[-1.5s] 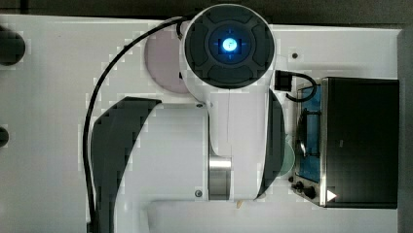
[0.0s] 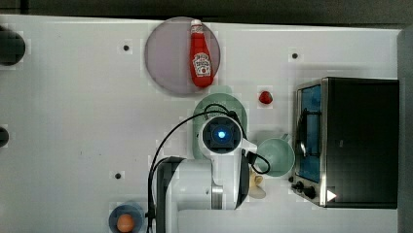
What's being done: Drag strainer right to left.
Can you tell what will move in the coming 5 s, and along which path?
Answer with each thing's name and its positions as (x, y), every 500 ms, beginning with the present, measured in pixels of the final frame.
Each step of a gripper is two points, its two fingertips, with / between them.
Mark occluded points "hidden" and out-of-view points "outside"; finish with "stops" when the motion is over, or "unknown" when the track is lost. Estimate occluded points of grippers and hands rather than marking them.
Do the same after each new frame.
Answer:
green oval strainer: (220, 133) (220, 133) (220, 133) (215, 133) (197, 132) (170, 134) (157, 134) (137, 133) (120, 130) (103, 127) (91, 134)
gripper: (221, 165)/(211, 138) (219, 151)/(214, 124) (214, 155)/(212, 129) (195, 153)/(194, 128) (177, 153)/(177, 127) (151, 156)/(150, 130) (136, 155)/(136, 129) (115, 149)/(117, 123) (97, 143)/(100, 117) (81, 143)/(82, 117) (84, 161)/(83, 135)

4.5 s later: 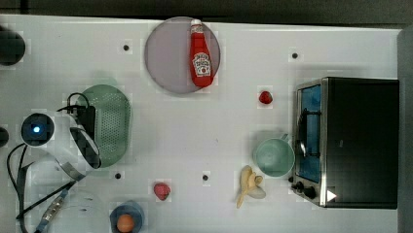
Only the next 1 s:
green oval strainer: (103, 126) (91, 134) (91, 134)
gripper: (81, 143)/(83, 117) (83, 160)/(83, 134) (92, 145)/(82, 113)

